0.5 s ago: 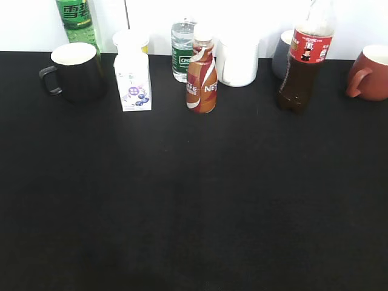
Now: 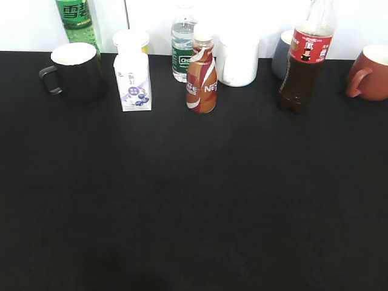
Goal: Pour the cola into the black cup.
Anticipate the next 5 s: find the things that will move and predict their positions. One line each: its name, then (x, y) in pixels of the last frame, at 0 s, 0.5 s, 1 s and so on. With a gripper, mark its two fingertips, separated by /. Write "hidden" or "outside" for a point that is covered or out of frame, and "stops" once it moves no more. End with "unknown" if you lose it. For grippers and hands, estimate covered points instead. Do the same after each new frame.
black mug with white interior: (76, 72) (74, 72) (72, 72) (67, 78) (66, 91) (71, 96) (74, 98) (106, 116) (120, 142) (121, 148) (124, 154)
cola bottle with red label: (307, 55) (307, 55) (307, 55) (307, 55) (307, 55) (307, 55) (305, 53) (279, 33) (205, 71) (203, 77) (202, 81)
robot's left gripper: outside outside/(4, 74) (30, 78)/(50, 76) (17, 48)/(21, 48) (37, 81)/(40, 81) (37, 80)/(40, 81) (37, 80)/(40, 80) (78, 89)/(81, 90) (93, 108)/(96, 109) (97, 112)/(100, 114) (98, 111)/(100, 112)
robot's right gripper: outside outside outside outside outside (305, 87)/(343, 87) (280, 69)/(304, 69) (247, 54)/(268, 43) (219, 79)/(226, 54) (225, 63)/(227, 39) (225, 62)/(226, 39)

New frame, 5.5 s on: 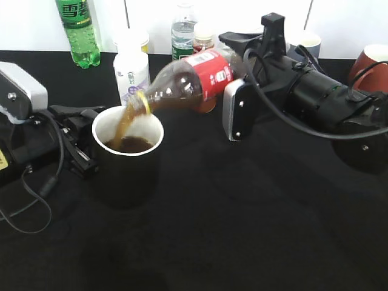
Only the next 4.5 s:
black mug with white interior: (125, 156) (117, 126) (41, 77) (77, 78) stops
cola bottle with red label: (201, 77) (236, 31) (250, 25) (250, 25) (324, 33) (286, 51) stops
robot's left gripper: (102, 114)/(105, 116) (88, 91)/(90, 93) (0, 67)/(4, 67) (45, 70)/(52, 70) (7, 92)/(30, 92) (25, 91)/(47, 92) (27, 91)/(48, 92) outside/(18, 95) outside outside
robot's right gripper: (225, 61)/(227, 37) (215, 57)/(235, 42) (218, 48)/(238, 45) (219, 47)/(238, 44) (292, 57)/(313, 56) (262, 68)/(283, 66) (278, 98)/(313, 94) (342, 96)/(384, 89) outside outside

